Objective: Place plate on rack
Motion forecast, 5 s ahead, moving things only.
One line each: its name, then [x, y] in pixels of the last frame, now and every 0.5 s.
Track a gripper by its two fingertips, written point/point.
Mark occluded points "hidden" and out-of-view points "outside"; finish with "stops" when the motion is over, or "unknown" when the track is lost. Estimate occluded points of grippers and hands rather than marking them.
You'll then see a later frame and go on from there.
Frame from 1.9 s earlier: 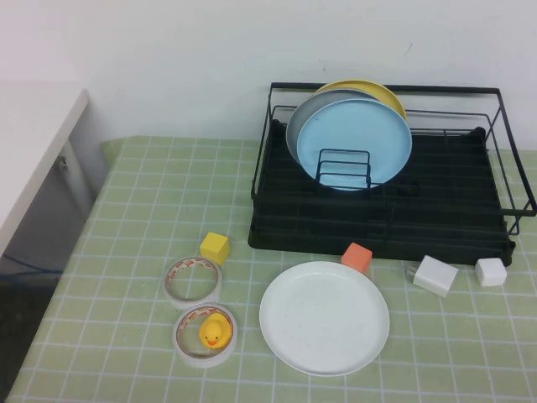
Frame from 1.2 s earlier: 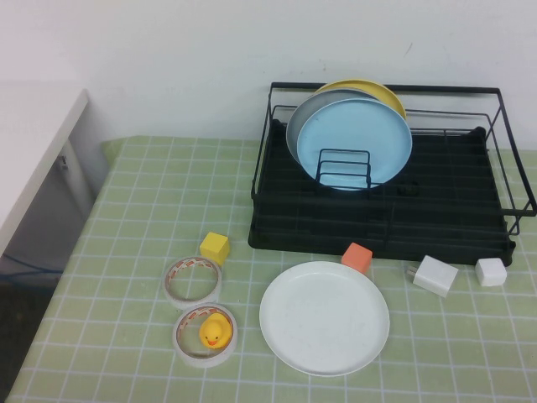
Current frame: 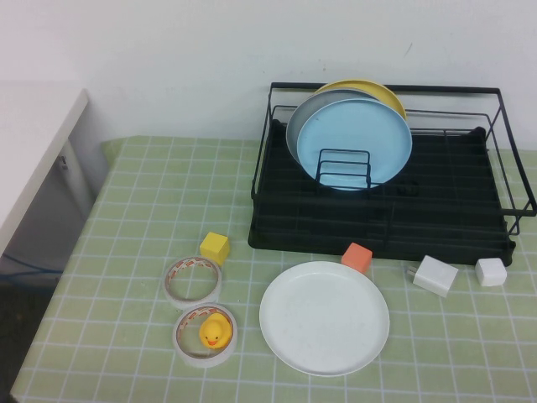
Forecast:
white plate: [324, 318] [324, 318] [324, 318] [324, 318] [324, 318] [324, 318] [324, 318] [324, 318] [338, 327] [370, 296] [387, 270]
robot's left gripper: outside outside outside [19, 338]/[19, 338] [116, 266]/[116, 266] [224, 288]/[251, 294] [254, 306]/[286, 305] [264, 322]/[294, 317] [281, 330]/[281, 330] [315, 304]/[315, 304] [319, 251]/[319, 251]

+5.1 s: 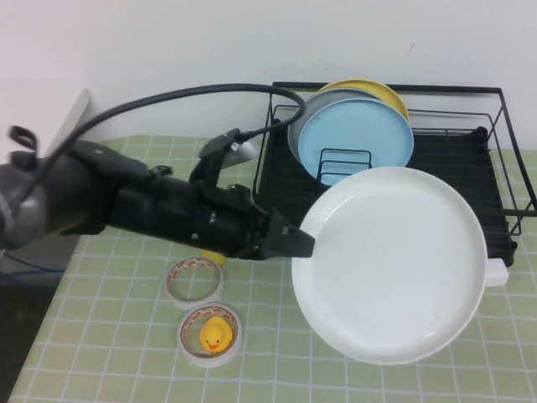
white plate: [389, 265] [392, 325] [406, 312] [401, 294] [394, 275] [395, 266] [409, 220] [407, 134] [375, 96] [357, 100] [356, 107]
robot's left gripper: [315, 250]/[315, 250] [303, 308]/[303, 308] [317, 301]/[317, 301] [311, 284]/[312, 284] [303, 249]/[304, 249] [301, 245]/[306, 246] [258, 226]/[288, 226] [153, 216]/[155, 216] [112, 298]/[112, 298] [128, 335]/[128, 335] [129, 336]/[129, 336]
robot's right gripper: outside outside [499, 336]/[519, 320] [469, 293]/[480, 284] [459, 263]/[462, 260] [460, 260]/[463, 258] [475, 202]/[478, 199] [475, 106]/[478, 102] [408, 51]/[411, 45] [390, 90]/[393, 85] [389, 91]/[392, 86]

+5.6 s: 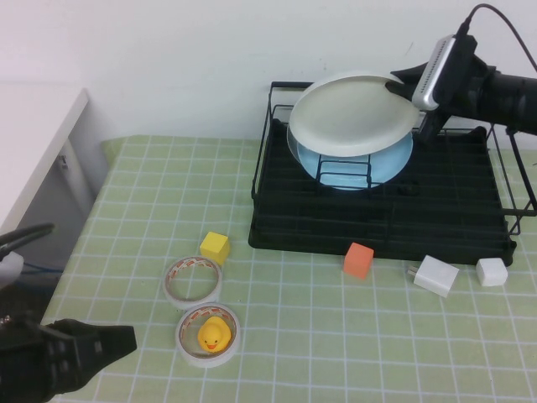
white plate: [354, 115] [354, 129] [354, 144] [353, 155] [349, 155] [345, 155] stops
robot's left gripper: [129, 337]/[129, 337] [131, 337]/[131, 337] [136, 346]/[136, 346] [137, 348]/[137, 348] [129, 351]/[130, 351] [54, 361]/[54, 361] [73, 384]/[73, 384] [20, 305]/[20, 305] [19, 305]/[19, 305] [21, 307]/[21, 307] [45, 340]/[45, 340]
robot's right gripper: [388, 85]/[390, 80] [388, 84]/[391, 79] [383, 92]/[392, 78] [382, 95]/[396, 76] [404, 11]/outside outside [505, 35]/[505, 34] outside outside outside outside

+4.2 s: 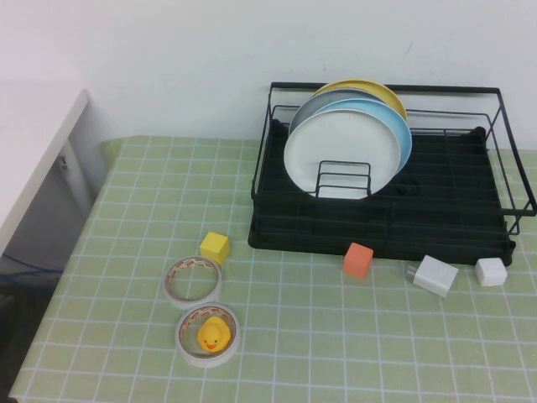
robot's left gripper: [19, 305]/[19, 305] [27, 314]/[27, 314] [53, 354]/[53, 354] [66, 382]/[67, 382] [67, 384]/[67, 384] [67, 384]/[67, 384] [67, 384]/[67, 384] [64, 392]/[65, 392] outside outside outside

